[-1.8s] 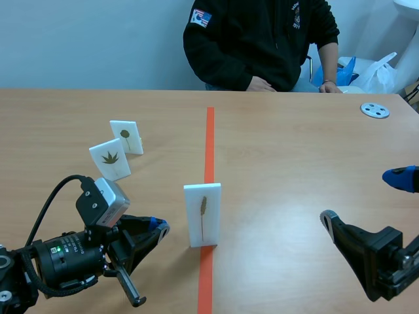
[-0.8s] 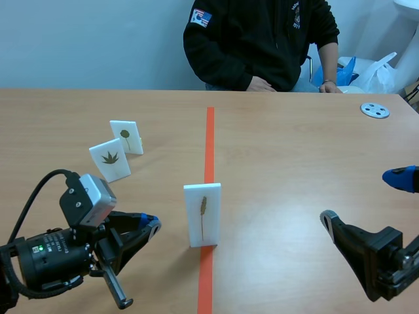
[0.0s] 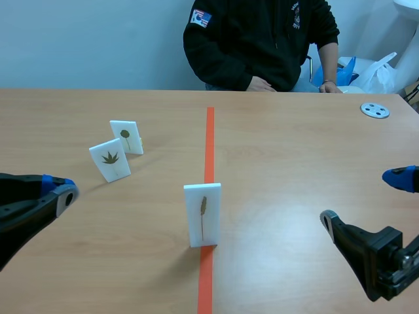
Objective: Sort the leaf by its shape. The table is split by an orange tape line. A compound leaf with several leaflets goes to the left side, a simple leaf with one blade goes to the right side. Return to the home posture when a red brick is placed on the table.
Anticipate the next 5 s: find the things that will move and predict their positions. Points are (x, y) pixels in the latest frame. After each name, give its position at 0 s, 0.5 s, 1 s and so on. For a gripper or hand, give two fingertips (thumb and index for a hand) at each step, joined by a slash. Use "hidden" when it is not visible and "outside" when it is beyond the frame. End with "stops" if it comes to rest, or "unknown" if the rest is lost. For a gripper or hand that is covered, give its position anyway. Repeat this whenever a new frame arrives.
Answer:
white card with a narrow leaf: (203, 215) (203, 215) (203, 215) (203, 215) (203, 215) (203, 215) (203, 215) (203, 215) (203, 215) (203, 216) (210, 204)
hand on the left: (270, 85)/(276, 92) (270, 85)/(276, 92) (270, 85)/(276, 92) (270, 85)/(276, 92) (270, 85)/(276, 92) (270, 85)/(276, 92) (271, 85)/(276, 92) (272, 86)/(277, 91) (277, 86)/(282, 91) stops
hand on the right: (321, 92)/(329, 94) (321, 92)/(329, 94) (321, 92)/(329, 94) (321, 92)/(329, 94) (321, 92)/(329, 94) (321, 92)/(329, 94) (322, 92)/(329, 94) (324, 92)/(333, 94) (335, 91)/(347, 93) (338, 92)/(344, 94) (335, 94)/(343, 96)
robot's left gripper: (69, 187)/(69, 187) outside outside outside/(13, 191) outside/(50, 203) (47, 194)/(90, 232) (115, 201)/(150, 240) (172, 210)/(207, 247) (197, 202)/(229, 235) (207, 209)/(213, 214) (214, 211)/(214, 211)

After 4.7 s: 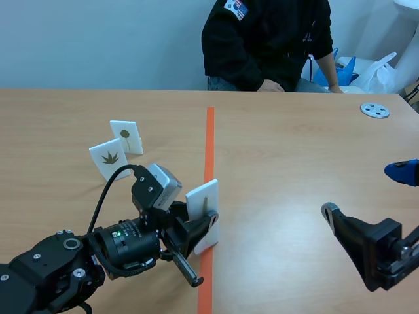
white card with a narrow leaf: (204, 217) (214, 195) (123, 150) (73, 146) (65, 166) (61, 175) stops
hand on the right: (334, 94)/(342, 96) (335, 94)/(344, 96) (336, 93)/(348, 94) (339, 93)/(352, 94) outside outside outside outside outside outside outside
robot's left gripper: (210, 211)/(211, 212) (222, 194)/(222, 194) (136, 145)/(137, 145) (83, 142)/(83, 142) (65, 160)/(65, 160) (52, 165)/(69, 164) (24, 138)/(78, 134) (27, 92)/(89, 105) (72, 186)/(125, 222) (84, 193)/(138, 230) (85, 189)/(138, 227)

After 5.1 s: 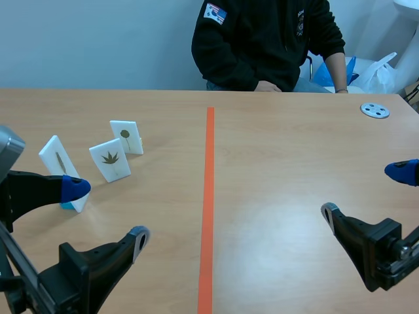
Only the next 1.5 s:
hand on the left: (276, 87)/(282, 92) (276, 87)/(282, 92) (275, 50)/(276, 63) (278, 60)/(278, 71)

